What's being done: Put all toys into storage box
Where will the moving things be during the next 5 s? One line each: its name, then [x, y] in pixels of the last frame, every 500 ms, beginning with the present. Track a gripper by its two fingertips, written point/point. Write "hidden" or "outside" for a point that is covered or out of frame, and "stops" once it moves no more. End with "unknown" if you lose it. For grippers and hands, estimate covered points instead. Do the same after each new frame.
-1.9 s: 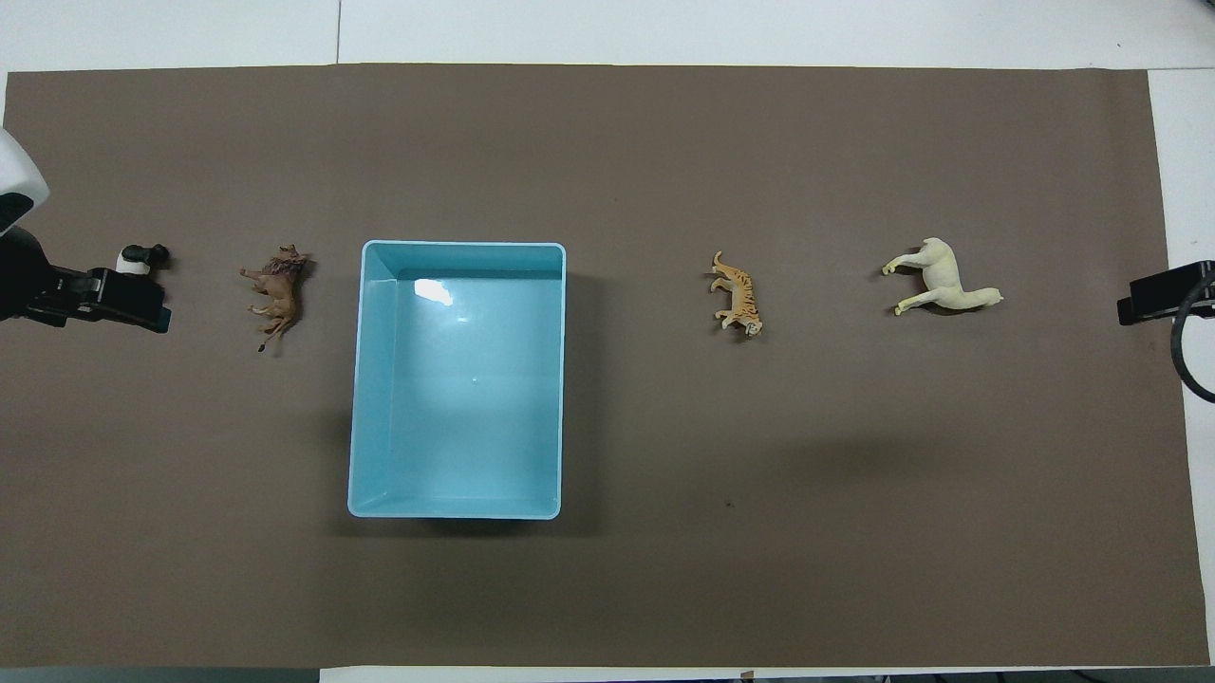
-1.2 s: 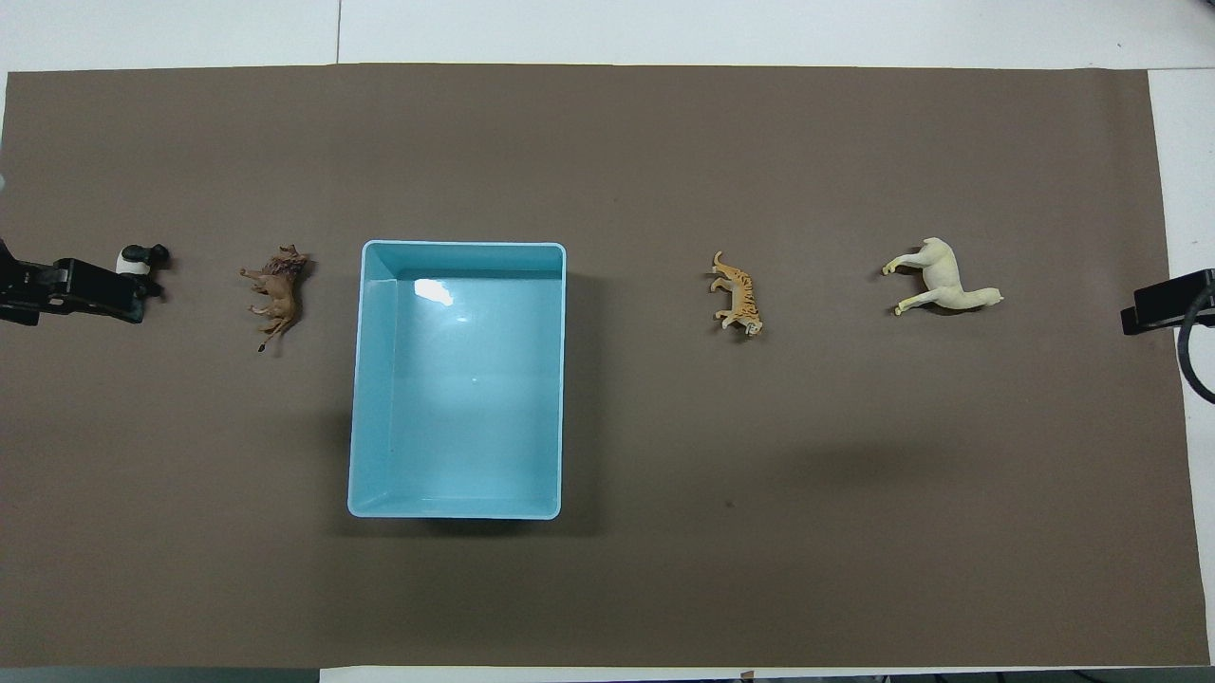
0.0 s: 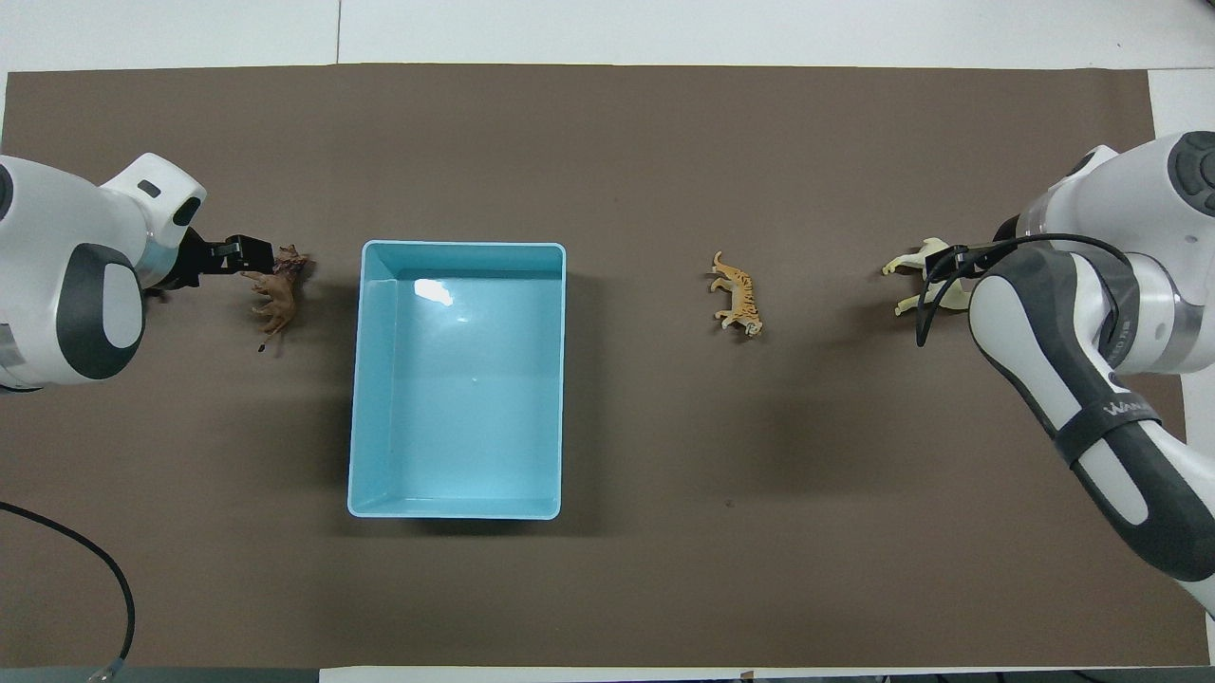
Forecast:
brown toy lion: [279, 294] [279, 294] [272, 291] [245, 266] [314, 272] [437, 353] [454, 411] [452, 414] hidden hidden hidden
cream toy horse: [940, 279] [940, 279] [940, 279] [941, 277] [948, 260] [951, 233] [857, 241] [729, 266] hidden hidden [477, 340]
robot's left gripper: [261, 262]/[193, 275] [302, 287]/[237, 296] [296, 294]/[257, 299] [266, 283]/[251, 286] [322, 248]/[306, 255] [459, 329]/[409, 346] [288, 275]/[207, 292] [88, 253]/[8, 267] [125, 249]/[53, 258] [140, 261]/[69, 268] [158, 266]/[89, 272]
robot's right gripper: [1005, 268]/[934, 274] [982, 273]/[915, 283] [972, 271]/[908, 284] [955, 274]/[917, 282] [939, 272]/[911, 279] [1010, 224]/[975, 231] [845, 249]/[802, 252] [558, 277]/[520, 277] [458, 316]/[422, 317] [520, 306]/[440, 304] [702, 210]/[622, 205]

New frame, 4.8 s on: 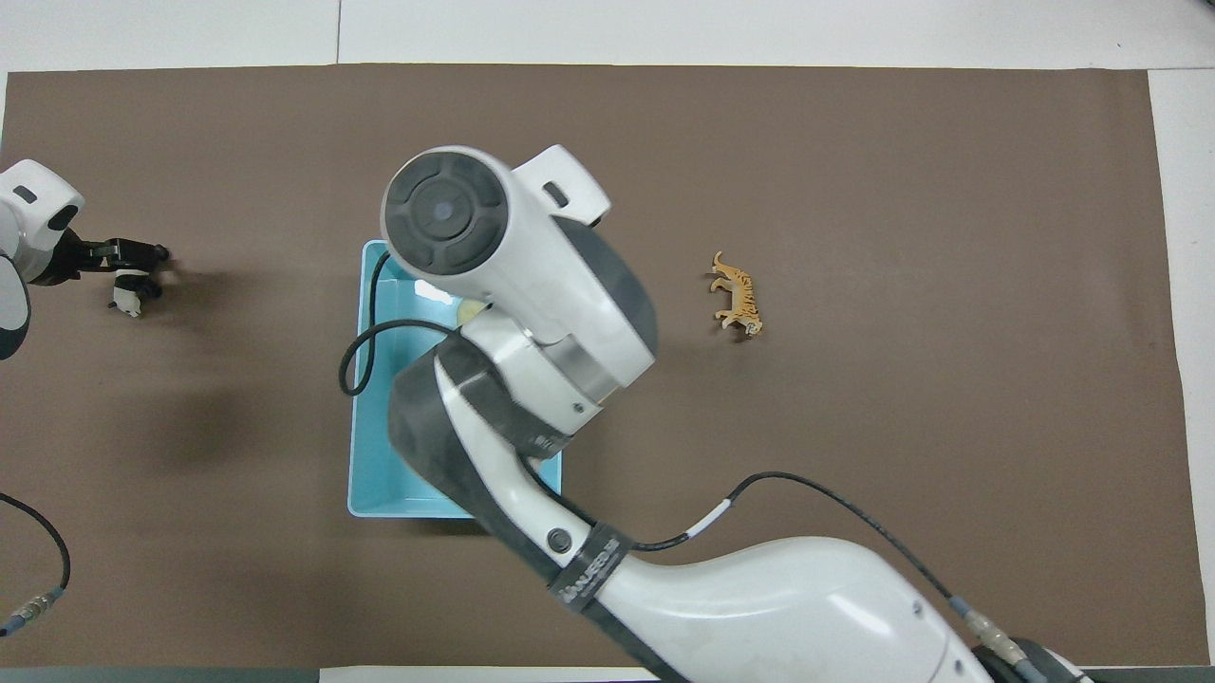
black and white toy panda: [135, 279] [135, 279] [132, 278] [209, 249] [438, 321] [433, 333] [427, 345] hidden [427, 345] stops
orange toy tiger: [737, 298] hidden [737, 298] [736, 298] [729, 298] hidden hidden hidden [465, 359] stops
robot's left gripper: [149, 263]/[79, 269] [169, 278]/[103, 284] [156, 280]/[116, 284] [243, 249]/[203, 268] [455, 319]/[415, 345] [366, 292]/[292, 334] [129, 350]/[27, 364] [175, 378]/[77, 374] [175, 370]/[78, 364] [164, 369]/[66, 364] [162, 364]/[62, 358]
robot's right gripper: [650, 225]/[568, 217] [755, 218]/[683, 216] [777, 281]/[710, 279] [768, 301]/[711, 301] [740, 303]/[718, 303] [742, 250]/[714, 250] [539, 277]/[507, 274] [462, 319]/[430, 317] [502, 297]/[418, 284] [795, 131]/[706, 119] [1058, 144]/[963, 150]

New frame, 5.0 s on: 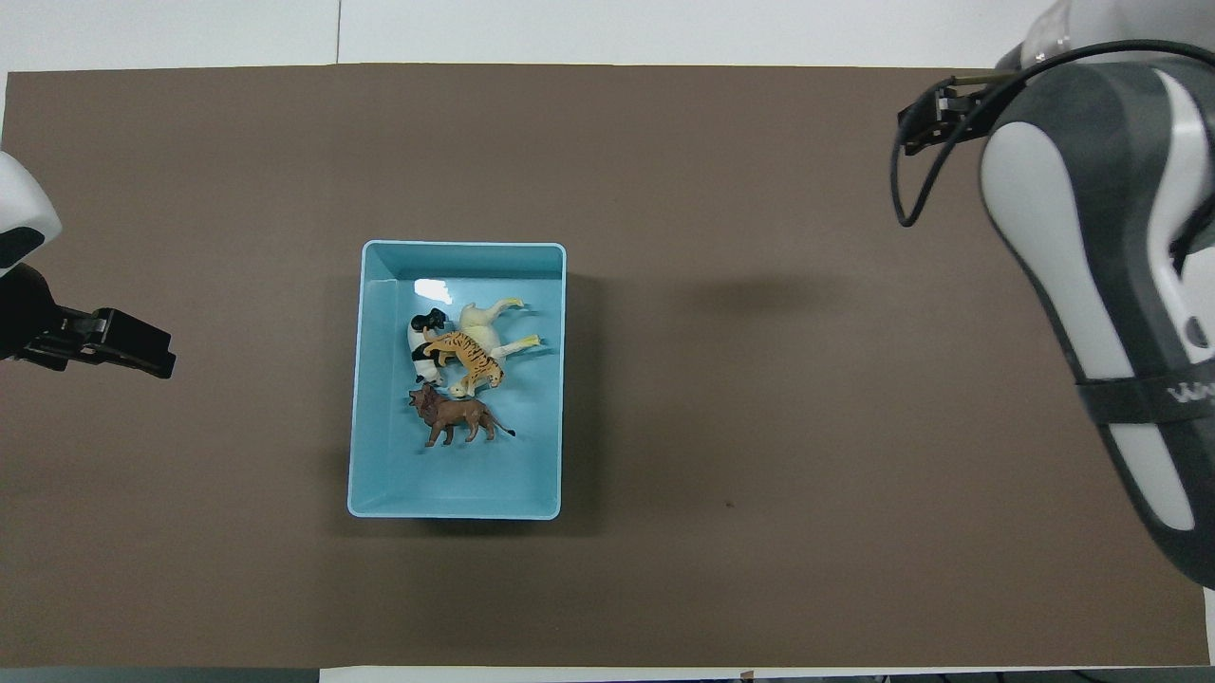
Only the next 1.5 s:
robot's left gripper: [162, 363]/[62, 357] [164, 354]/[64, 348] [165, 321]/[64, 315] [163, 321]/[63, 315]
robot's right gripper: [1077, 147]/[982, 153] [1149, 272]/[1053, 280] [1205, 285]/[1101, 293] [1197, 298]/[1097, 302]

